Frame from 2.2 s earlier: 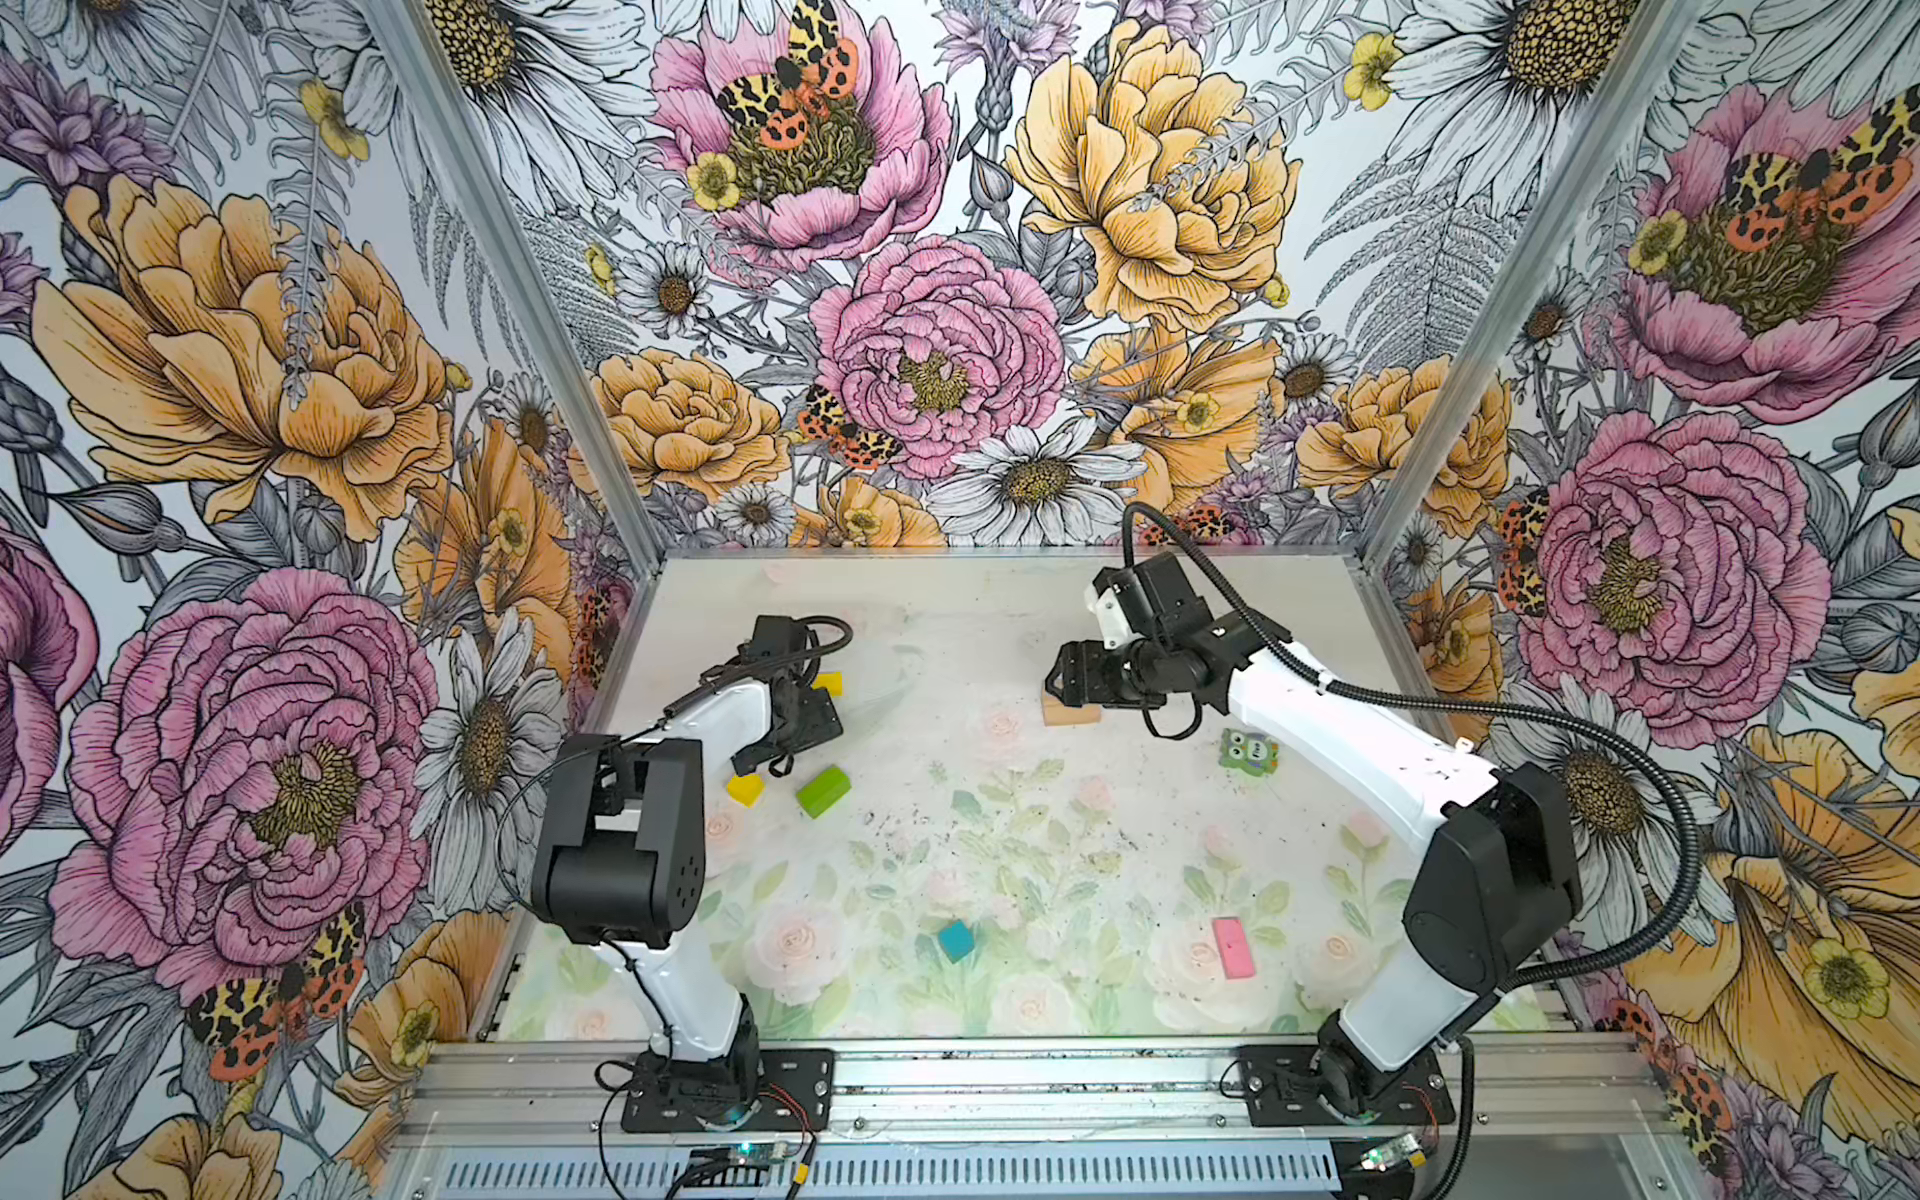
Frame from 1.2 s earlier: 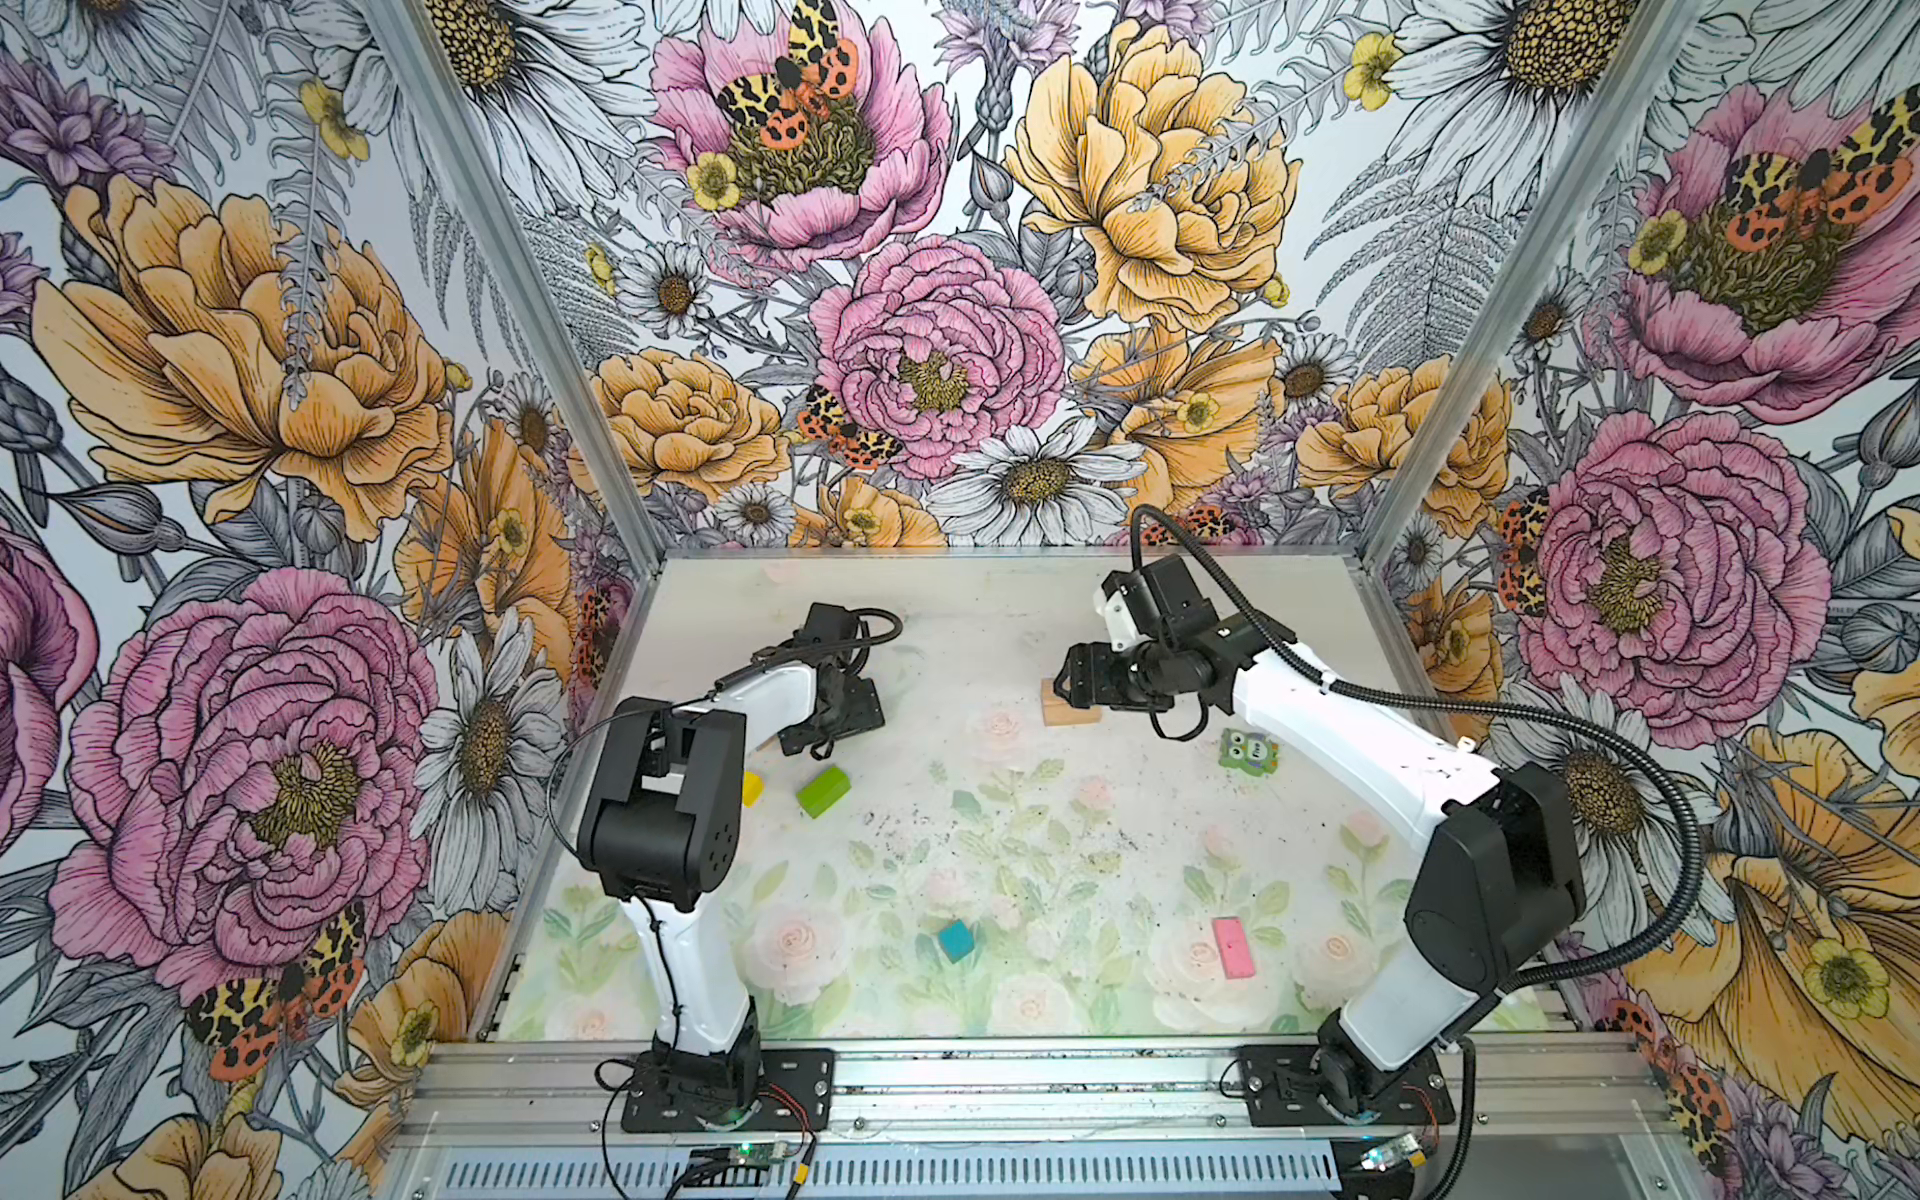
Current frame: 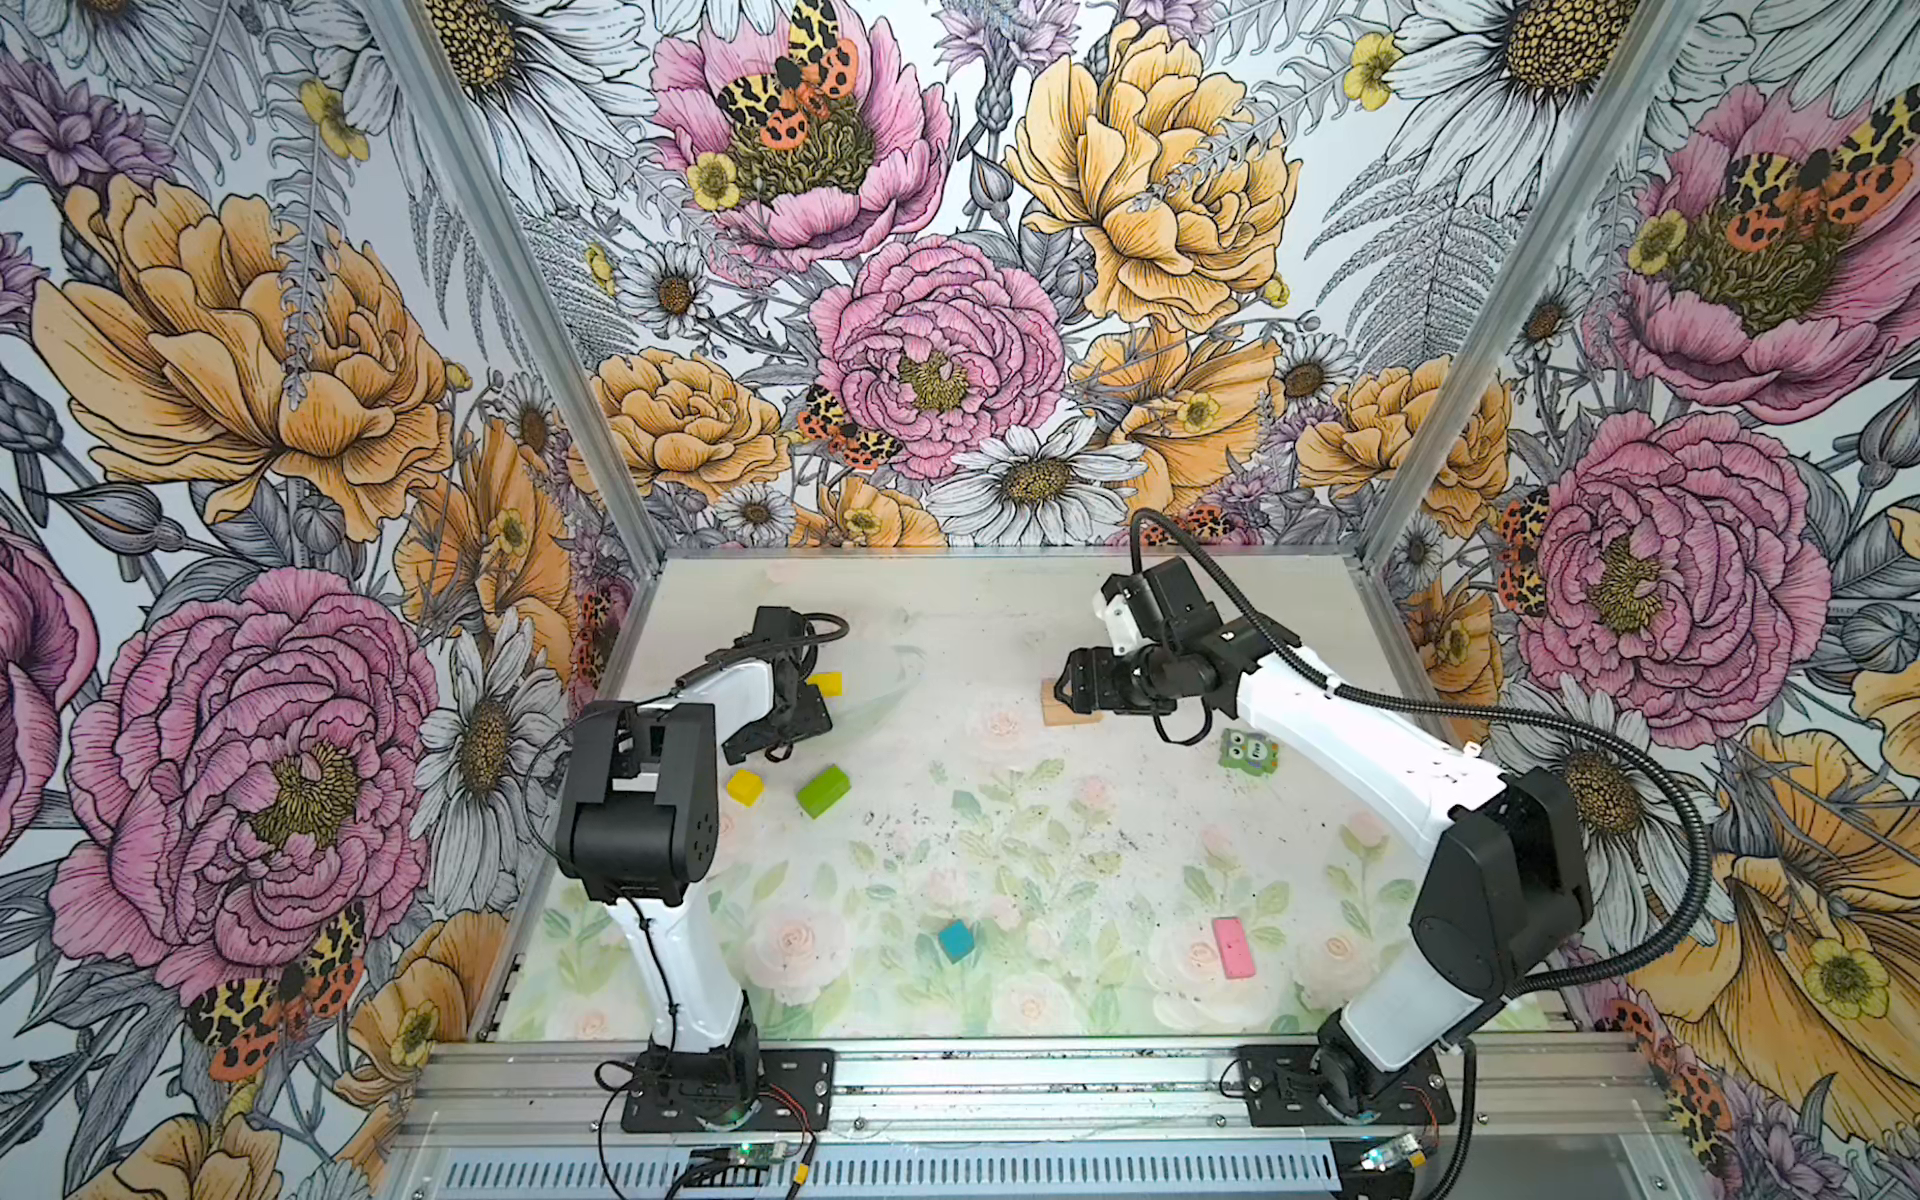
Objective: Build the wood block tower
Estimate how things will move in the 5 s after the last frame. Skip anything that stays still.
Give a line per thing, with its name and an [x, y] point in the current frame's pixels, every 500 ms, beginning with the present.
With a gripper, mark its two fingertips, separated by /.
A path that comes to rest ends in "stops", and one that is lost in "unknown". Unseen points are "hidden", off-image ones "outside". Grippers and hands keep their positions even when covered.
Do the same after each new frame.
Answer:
left gripper: [780, 741]/[825, 723] [777, 738]/[819, 723] [789, 738]/[829, 723] [801, 738]/[840, 723] [824, 741]/[864, 728] [896, 758]/[937, 754] [960, 792]/[1002, 798] [1001, 818]/[1041, 828] [1021, 832]/[1061, 845] [1009, 826]/[1040, 808] [956, 832]/[973, 789]
right gripper: [1062, 672]/[1062, 705] [1062, 672]/[1065, 705] [1066, 676]/[1067, 709] [1068, 678]/[1068, 712] [1071, 680]/[1071, 716] [1088, 691]/[1088, 727] [1122, 720]/[1122, 756] [1150, 733]/[1150, 771] [1161, 738]/[1161, 777] [1147, 742]/[1147, 781] [1079, 764]/[1089, 801]

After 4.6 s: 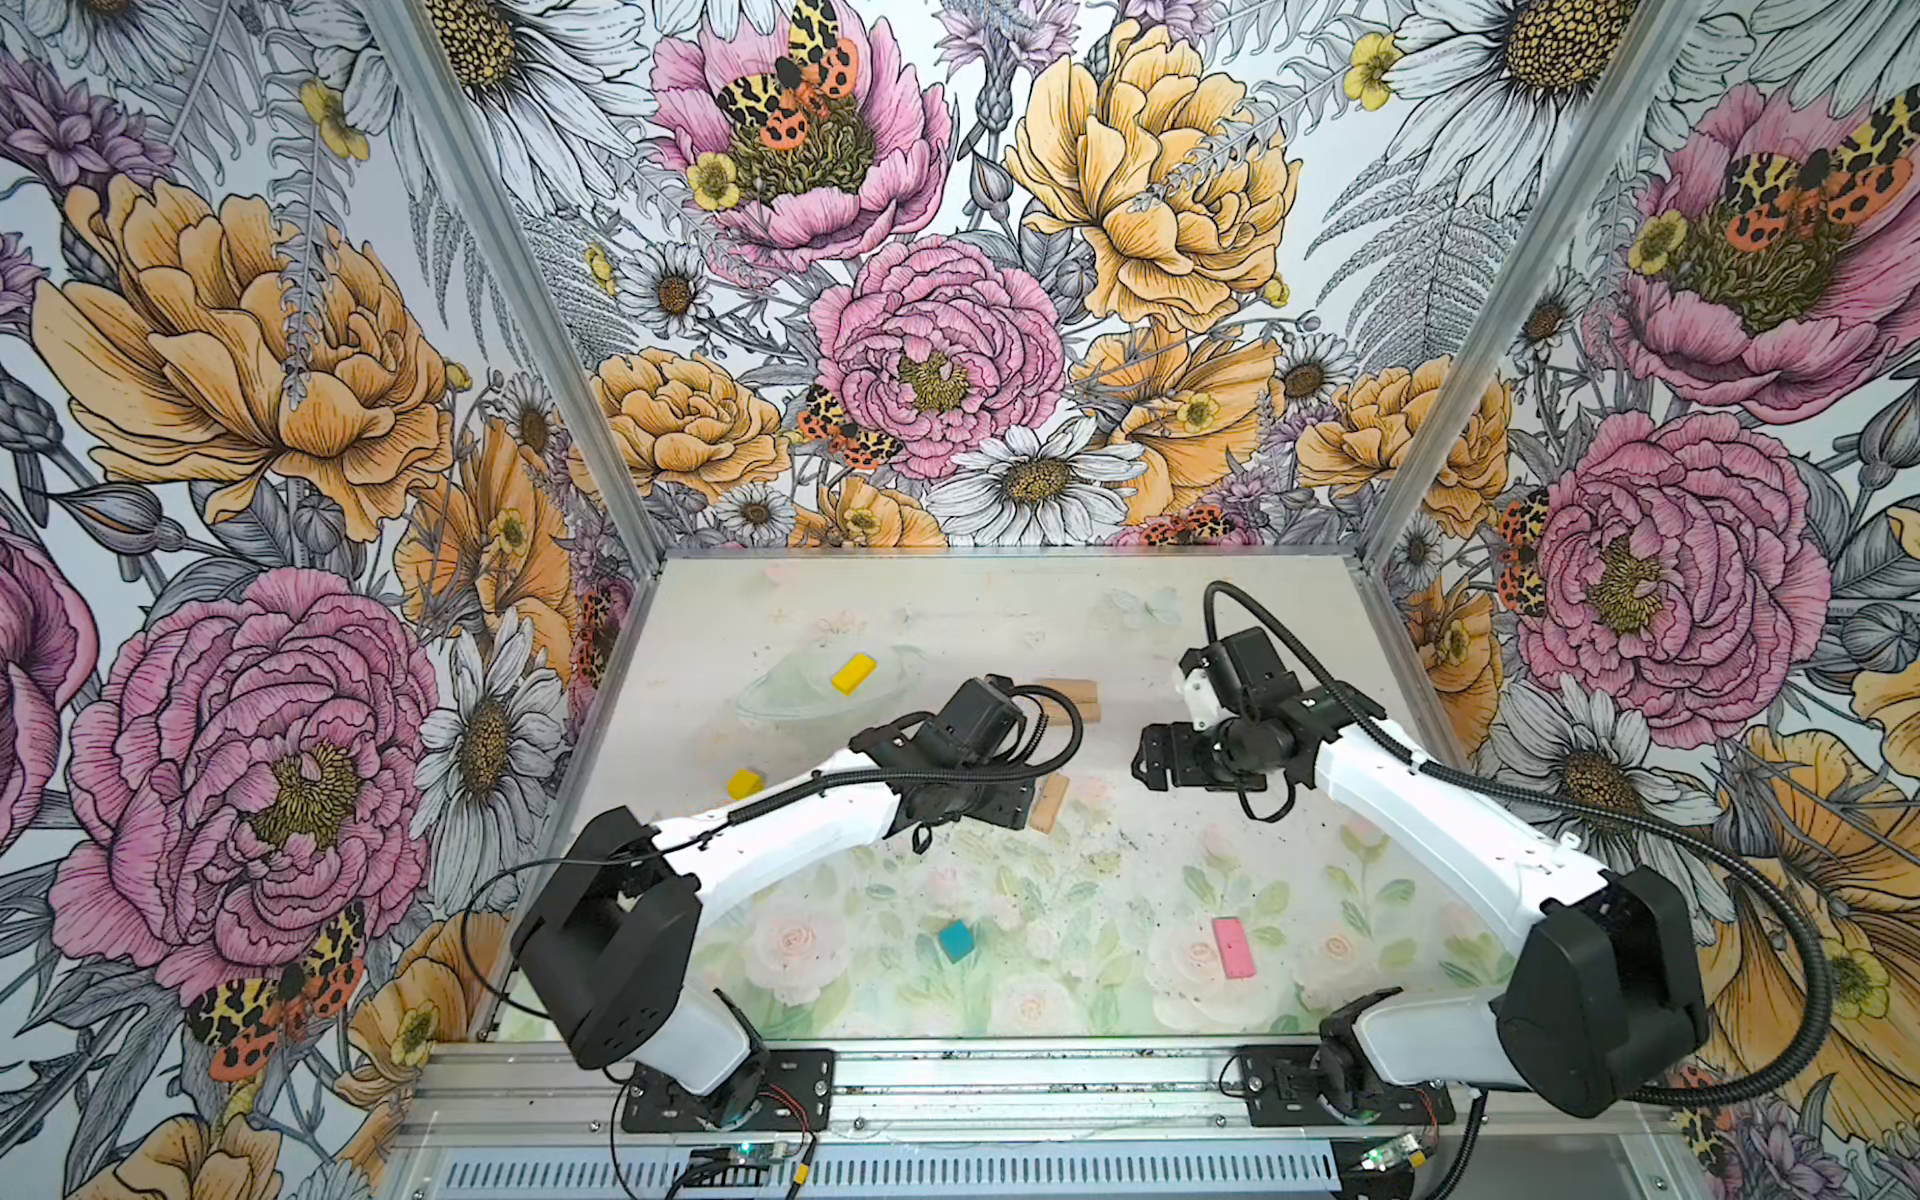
left gripper: [1002, 822]/[1029, 789] [947, 835]/[962, 789] [938, 840]/[953, 792] [932, 840]/[947, 792] [930, 840]/[945, 791] [928, 839]/[943, 788] [922, 837]/[937, 786] [913, 829]/[928, 778] [910, 823]/[921, 769] [913, 812]/[922, 759] [917, 800]/[926, 749]
right gripper: [1140, 744]/[1140, 783] [1066, 770]/[1080, 806] [1050, 788]/[1075, 821] [1030, 800]/[1061, 829] [1026, 801]/[1059, 828] [1025, 802]/[1058, 829] [1023, 796]/[1054, 820] [1019, 787]/[1045, 814] [1017, 772]/[1036, 803] [1022, 738]/[1035, 771] [1038, 697]/[1044, 730]

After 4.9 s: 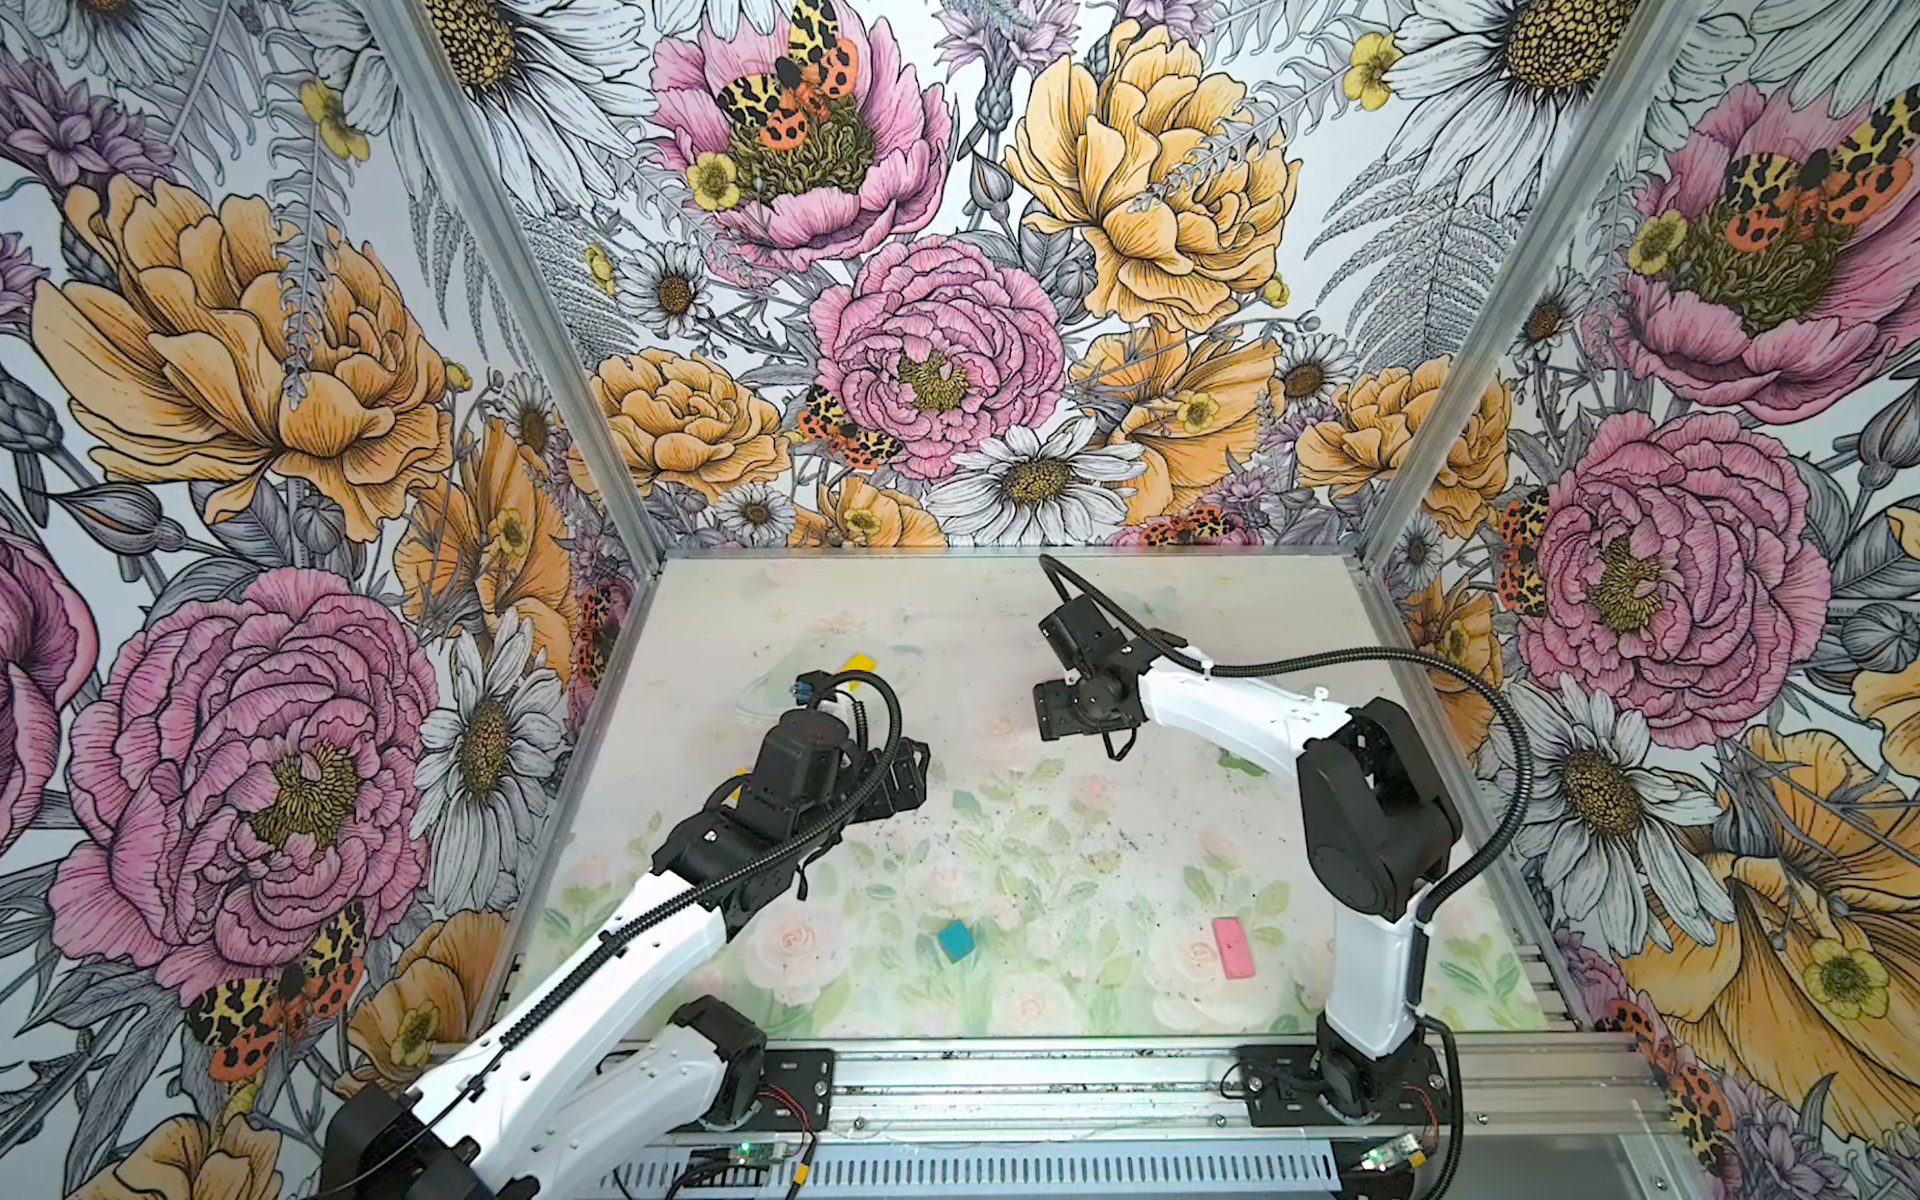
left gripper: [915, 801]/[924, 750] [930, 792]/[936, 741] [933, 786]/[939, 738] [933, 786]/[939, 735] [933, 786]/[939, 734] [933, 786]/[939, 733] [933, 786]/[939, 732] [933, 786]/[939, 732] [934, 785]/[940, 731] [942, 777]/[948, 723] [953, 776]/[959, 722]
right gripper: [1038, 699]/[1044, 732] [1041, 681]/[1044, 714] [1041, 687]/[1044, 720] [1044, 685]/[1047, 718] [1043, 683]/[1046, 716] [1040, 680]/[1043, 715] [1038, 678]/[1041, 714] [1034, 676]/[1035, 714] [1036, 671]/[1039, 711] [1063, 644]/[1066, 687] [1059, 622]/[1062, 667]

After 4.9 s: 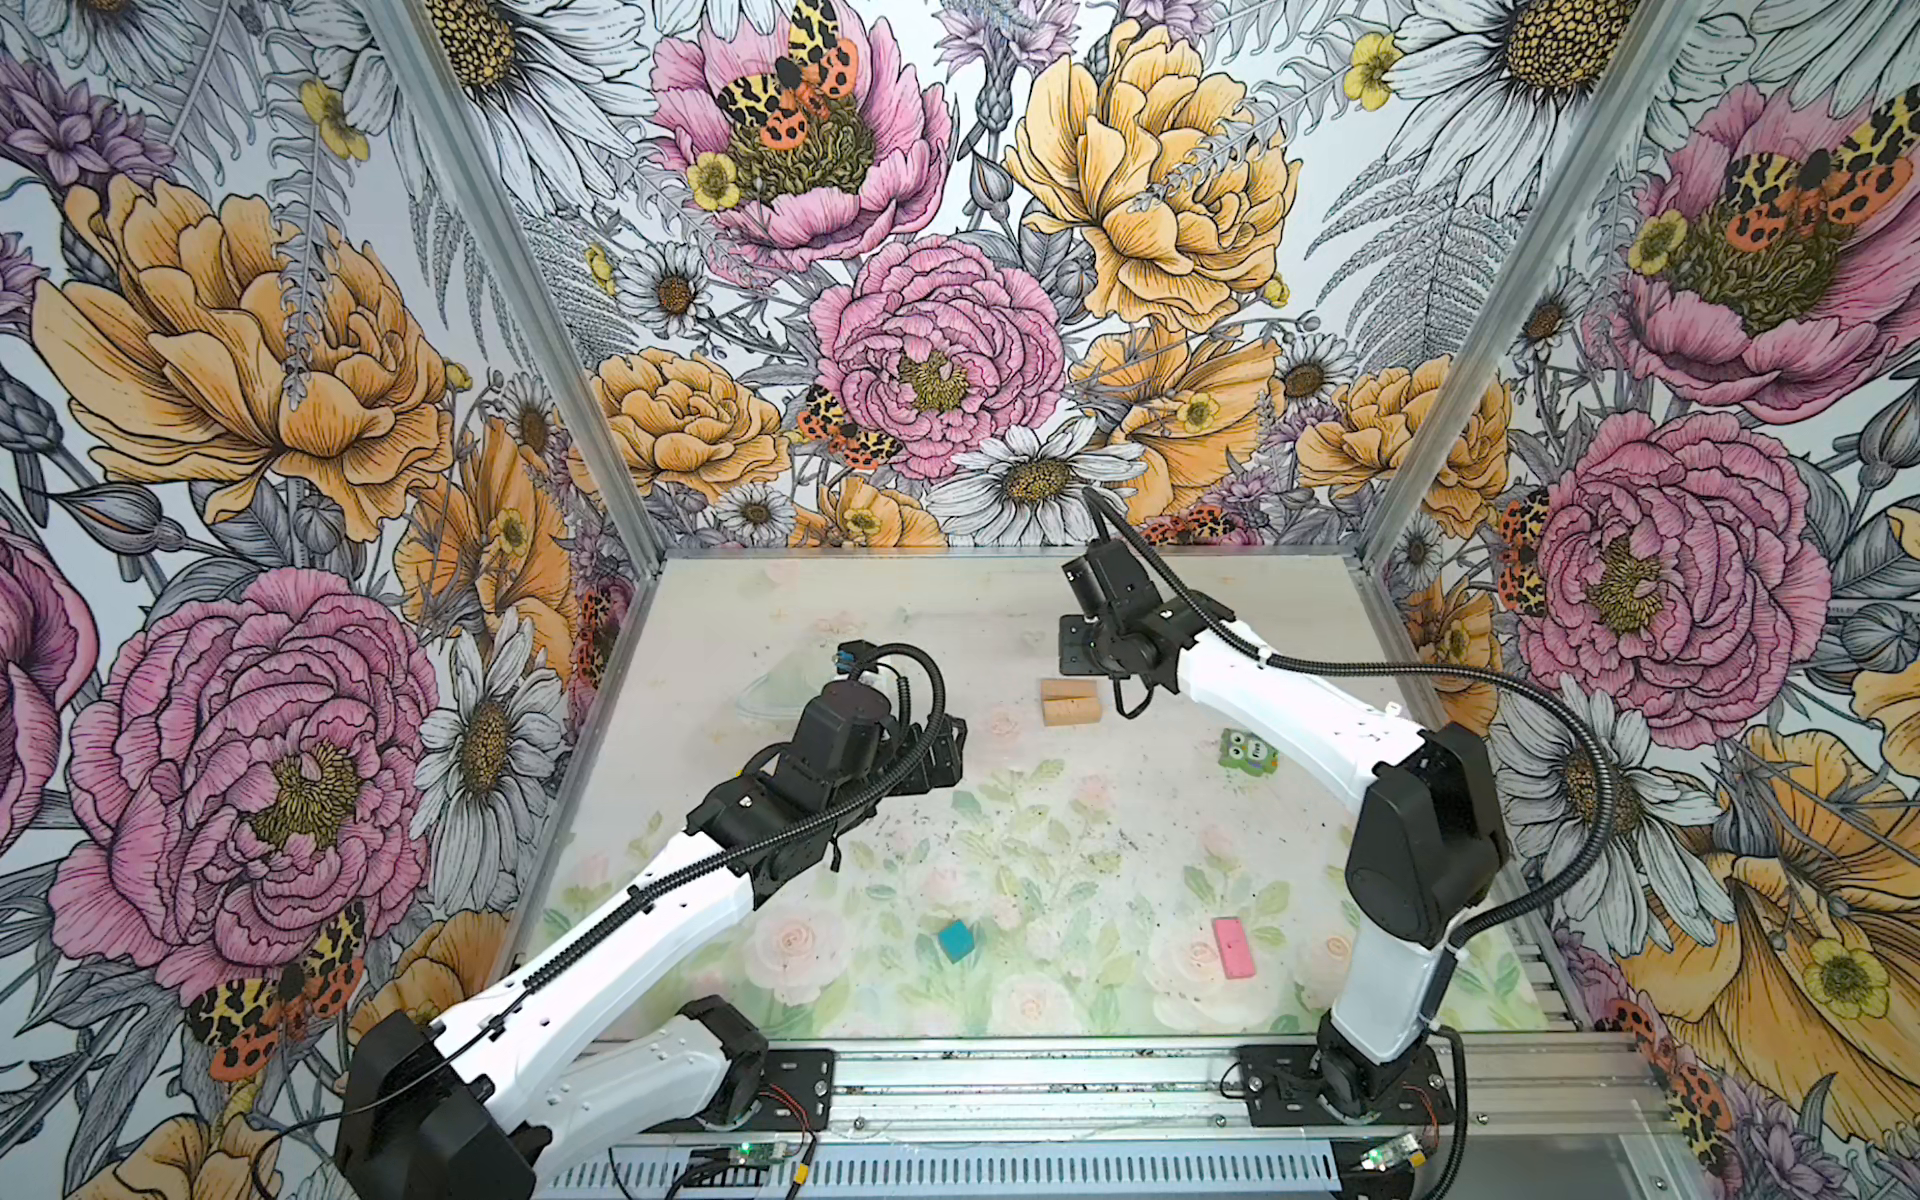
left gripper: [954, 777]/[960, 723] [950, 771]/[954, 719] [946, 763]/[949, 712] [943, 762]/[946, 711] [942, 762]/[945, 711] [937, 762]/[939, 710] [924, 762]/[924, 708] [900, 785]/[888, 734] [882, 778]/[875, 734] [852, 707]/[883, 682] [848, 683]/[856, 646]
right gripper: [1062, 624]/[1065, 669] [1043, 609]/[1044, 652] [1033, 619]/[1035, 661] [1032, 626]/[1035, 668] [1032, 634]/[1035, 676] [1031, 620]/[1034, 663] [1029, 581]/[1032, 625] [1037, 653]/[1042, 698] [1068, 681]/[1071, 729] [1071, 678]/[1074, 726] [1081, 664]/[1084, 709]

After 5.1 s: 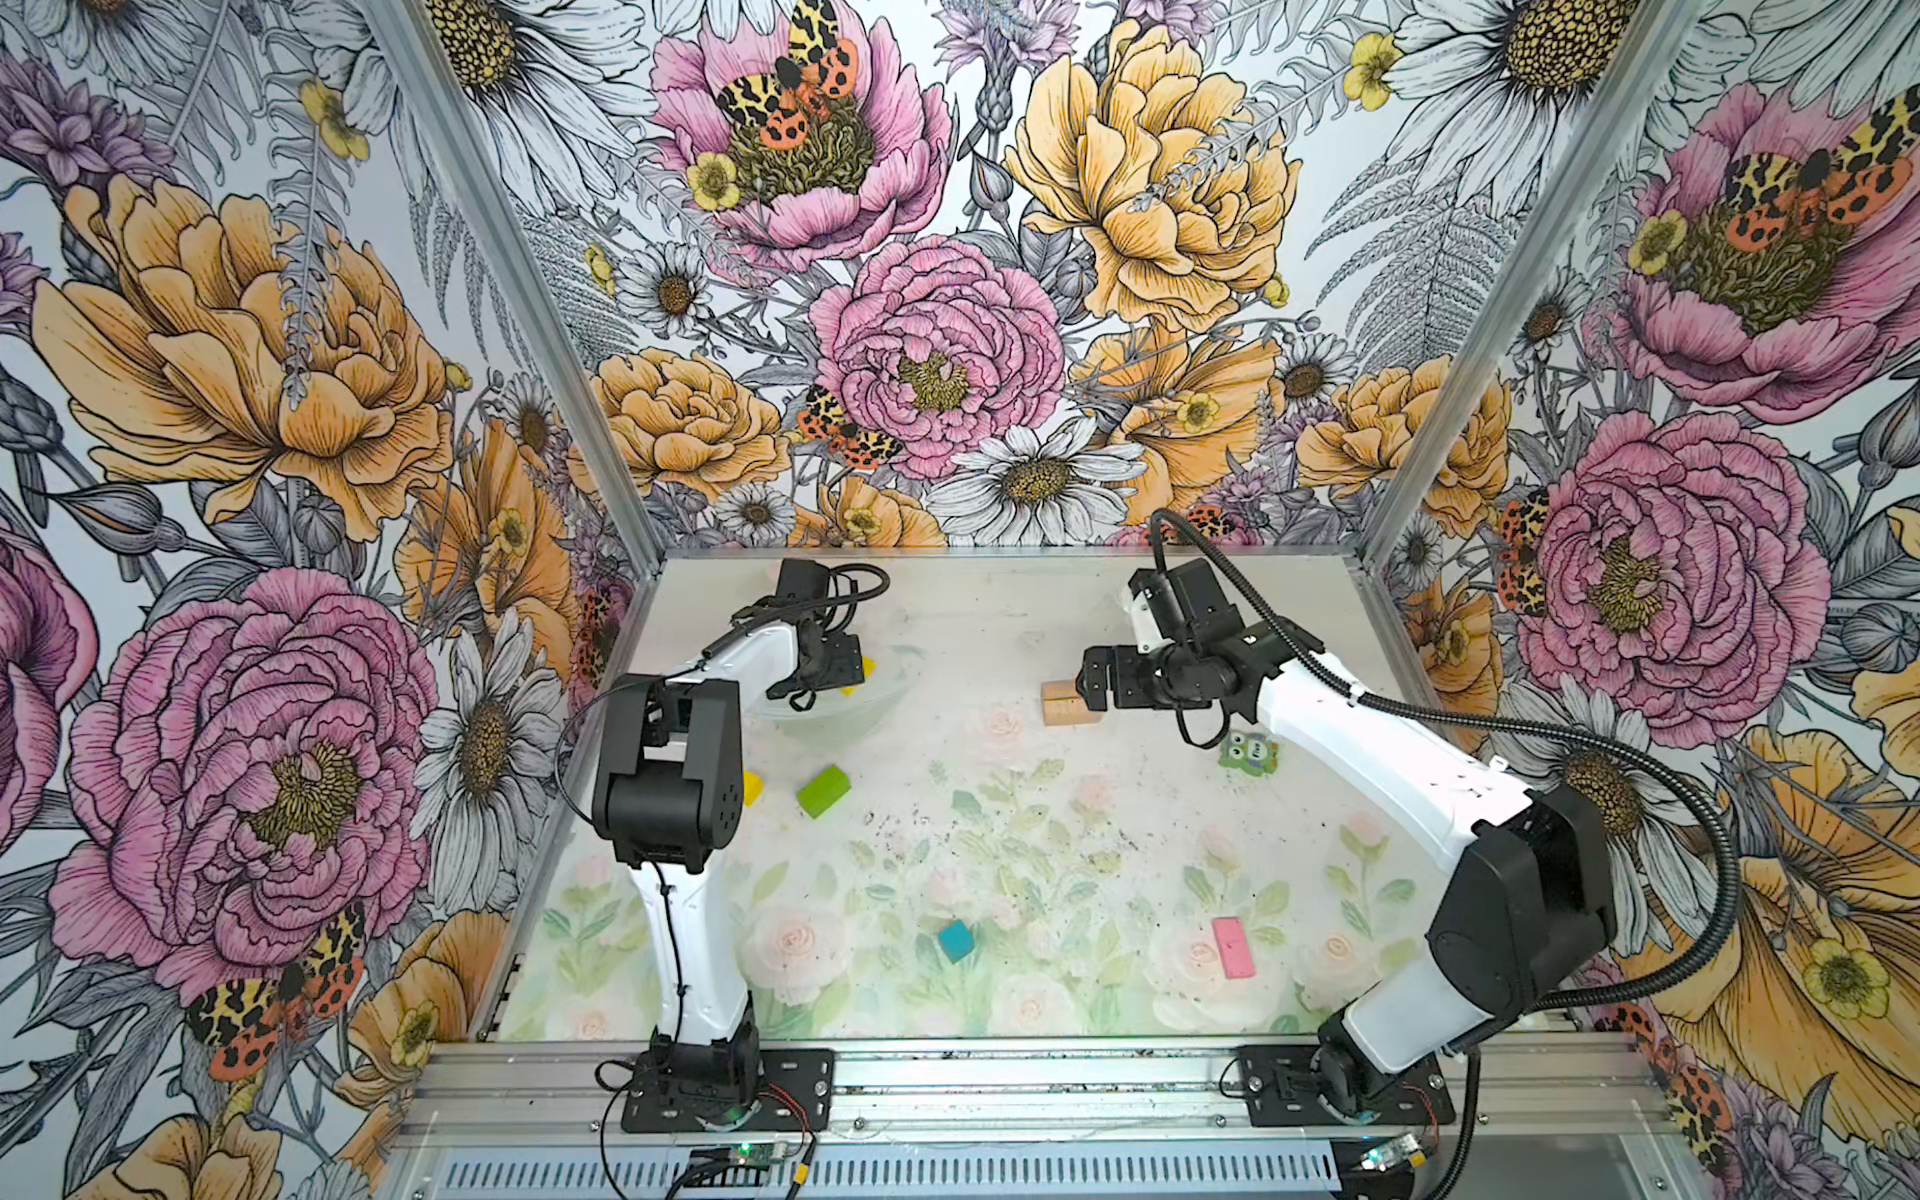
left gripper: [849, 681]/[849, 639] [861, 687]/[864, 645] [861, 687]/[873, 650] [852, 687]/[873, 657] [855, 690]/[882, 666] [911, 694]/[940, 674] [976, 697]/[1008, 683] [1034, 702]/[1067, 694] [1053, 704]/[1086, 699] stops
right gripper: [1083, 660]/[1086, 705] [1086, 654]/[1089, 699] [1086, 654]/[1089, 699] [1086, 654]/[1089, 699] [1092, 663]/[1092, 708] [1108, 678]/[1111, 723] [1129, 693]/[1132, 739] [1150, 706]/[1153, 754] [1162, 708]/[1165, 756] stops

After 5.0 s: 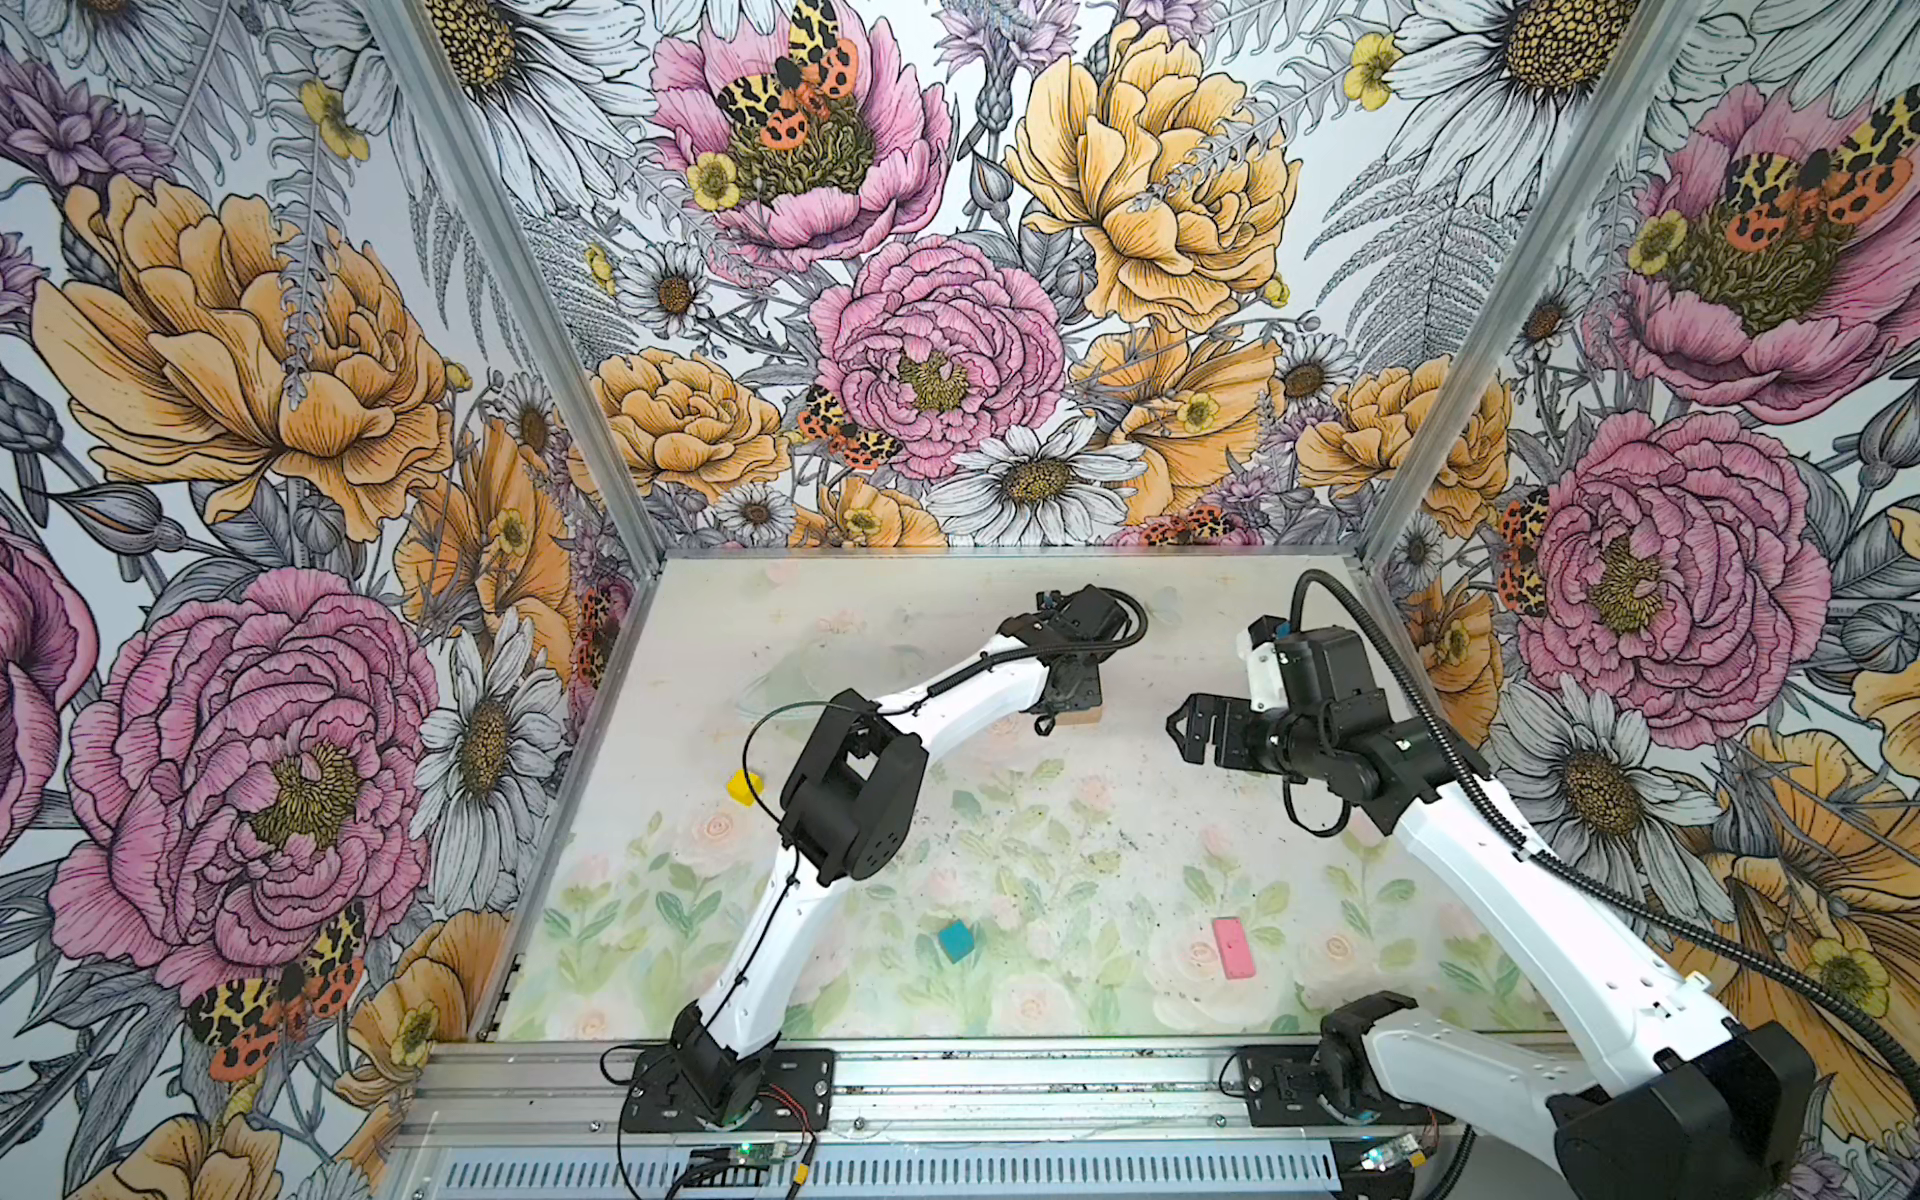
left gripper: [1062, 705]/[1095, 702] [1062, 711]/[1095, 708] [1062, 713]/[1098, 710] [1057, 713]/[1100, 711] [1045, 716]/[1089, 716] [1025, 756]/[1061, 746] [1022, 839]/[1049, 787] [1035, 886]/[1075, 832] [1041, 898]/[1083, 845] [1035, 897]/[1078, 846] [1024, 891]/[1070, 840]
right gripper: [1176, 708]/[1179, 756] [1179, 708]/[1182, 756] [1179, 708]/[1182, 756] [1181, 713]/[1183, 761] [1189, 737]/[1188, 785] [1192, 765]/[1186, 813] [1189, 801]/[1183, 850] [1204, 855]/[1197, 906] [1210, 880]/[1201, 931] [1206, 894]/[1207, 937] [1195, 905]/[1214, 933]

